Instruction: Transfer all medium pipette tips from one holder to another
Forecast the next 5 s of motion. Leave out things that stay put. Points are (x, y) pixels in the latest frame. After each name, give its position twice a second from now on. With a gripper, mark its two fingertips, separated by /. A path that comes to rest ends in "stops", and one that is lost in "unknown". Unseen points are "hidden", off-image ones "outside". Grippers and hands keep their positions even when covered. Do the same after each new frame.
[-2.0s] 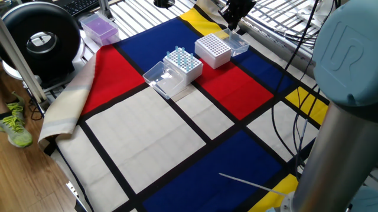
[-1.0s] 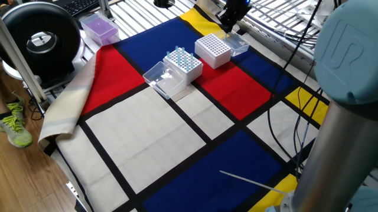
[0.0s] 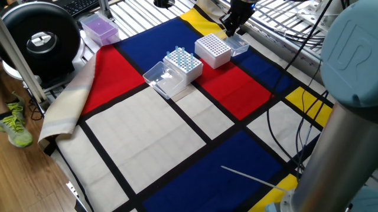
blue pipette tip: (227, 42) (227, 42) (227, 44) (227, 44) (228, 45) (230, 50) stops
gripper: (229, 36)/(229, 35) (229, 36)/(229, 36) (229, 37)/(229, 37) (230, 39)/(232, 38) (231, 40)/(234, 38) (231, 39)/(235, 37) (231, 38)/(235, 36) (229, 37)/(231, 36) (221, 37)/(225, 35) (214, 38)/(219, 36) (205, 41)/(210, 39)

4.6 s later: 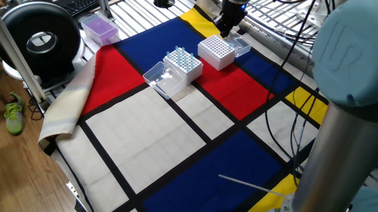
gripper: (218, 37)/(222, 35) (210, 38)/(216, 36) (202, 43)/(207, 41) (198, 48)/(199, 48) (195, 51)/(195, 50) (191, 52)/(196, 49) (187, 55)/(193, 51) (182, 58)/(188, 55) (181, 61)/(186, 58) (182, 64)/(186, 61) (183, 65)/(187, 63)

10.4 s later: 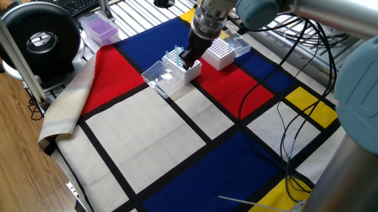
blue pipette tip: (186, 71) (187, 71) (187, 71) (187, 71) (188, 71) (190, 68) (192, 59) (194, 47) (199, 40) stops
gripper: (186, 68)/(190, 65) (185, 68)/(190, 65) (185, 68)/(189, 65) (185, 68)/(188, 66) (186, 68)/(188, 67) (189, 67)/(189, 67) (191, 63)/(191, 63) (192, 55)/(192, 54) (192, 43)/(192, 43) (200, 31)/(200, 31) (209, 30)/(209, 30)

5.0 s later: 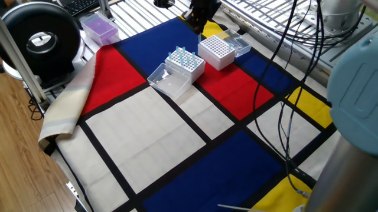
blue pipette tip: (199, 40) (205, 40) (214, 41) (221, 41) (221, 41) (221, 41) (225, 44) (225, 44) (226, 47) stops
gripper: (196, 34)/(197, 34) (207, 29)/(207, 28) (212, 34)/(212, 34) (210, 36)/(210, 36) (213, 35)/(213, 35) (220, 33)/(220, 33) (225, 35)/(226, 35) (225, 38)/(225, 37) stops

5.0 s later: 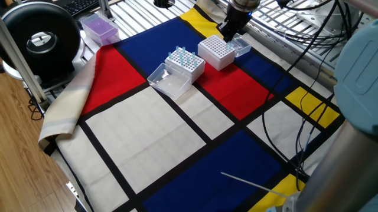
blue pipette tip: (227, 48) (227, 48) (227, 48) (227, 49) (229, 56) stops
gripper: (227, 40)/(227, 40) (226, 41)/(226, 41) (227, 45)/(230, 43) (229, 46)/(233, 44) (230, 46)/(234, 43) (224, 45)/(228, 43) (217, 46)/(222, 44) (211, 45)/(216, 43) (204, 48)/(208, 45) (194, 54)/(198, 52) (192, 60)/(195, 58)

